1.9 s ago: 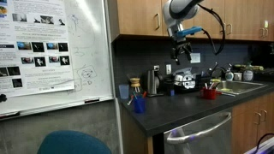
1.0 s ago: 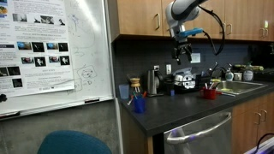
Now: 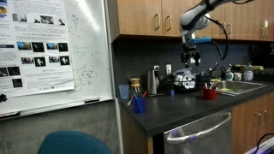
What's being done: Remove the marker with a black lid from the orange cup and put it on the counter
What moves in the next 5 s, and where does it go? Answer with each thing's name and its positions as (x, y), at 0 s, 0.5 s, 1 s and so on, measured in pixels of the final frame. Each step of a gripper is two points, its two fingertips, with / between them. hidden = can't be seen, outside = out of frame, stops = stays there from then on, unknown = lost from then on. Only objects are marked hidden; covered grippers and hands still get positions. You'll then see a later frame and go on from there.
gripper: (197, 66)/(188, 69) (198, 66)/(189, 69) (210, 69)/(202, 71) (210, 69)/(202, 71) (210, 69)/(202, 71) (210, 69)/(202, 71) (210, 69)/(202, 71) (210, 69)/(202, 71) (209, 72)/(201, 74) (205, 89)/(196, 92) (206, 89)/(196, 92)

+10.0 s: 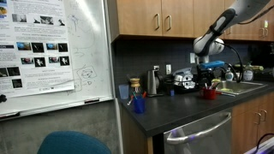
gripper: (210, 86)/(199, 88) (213, 85)/(202, 86) (215, 84)/(204, 86) (218, 84)/(206, 86) (219, 85)/(207, 86) (218, 86)/(207, 87) (214, 87)/(210, 88) (212, 87)/(212, 87) (212, 87)/(212, 87) (212, 86)/(211, 86) (210, 83)/(210, 83)

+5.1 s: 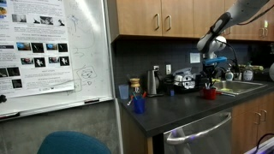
marker with black lid: (209, 87) (209, 84) (209, 80) (207, 76) (203, 73) (199, 74) (196, 76) (194, 79) (192, 82) stops
gripper: (210, 83)/(210, 83) (210, 78)/(210, 78) (210, 72)/(209, 73) (210, 68)/(209, 68) (204, 66)/(204, 66) (199, 67)/(199, 67) (198, 69)/(197, 69) (196, 71)/(196, 71) (193, 75)/(193, 75) stops

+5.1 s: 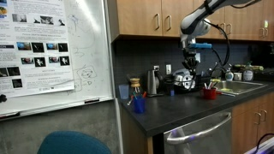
marker with black lid: (191, 83) (186, 84) (182, 86) (182, 86) (182, 86) (182, 89) (181, 92) (180, 95) (180, 96) (180, 97) (185, 105)
gripper: (192, 76)/(192, 76) (188, 77)/(187, 77) (184, 79)/(183, 79) (184, 79)/(183, 79) (184, 79)/(183, 79) (183, 83)/(183, 83) (181, 86)/(180, 86) (180, 90)/(180, 90) (180, 91)/(180, 91) stops

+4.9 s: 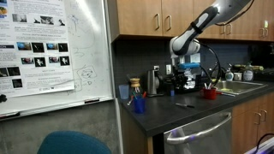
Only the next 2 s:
gripper: (182, 91)/(179, 92) (184, 90)/(177, 92) (185, 88)/(176, 90) (191, 84)/(182, 86) (199, 79)/(189, 81)

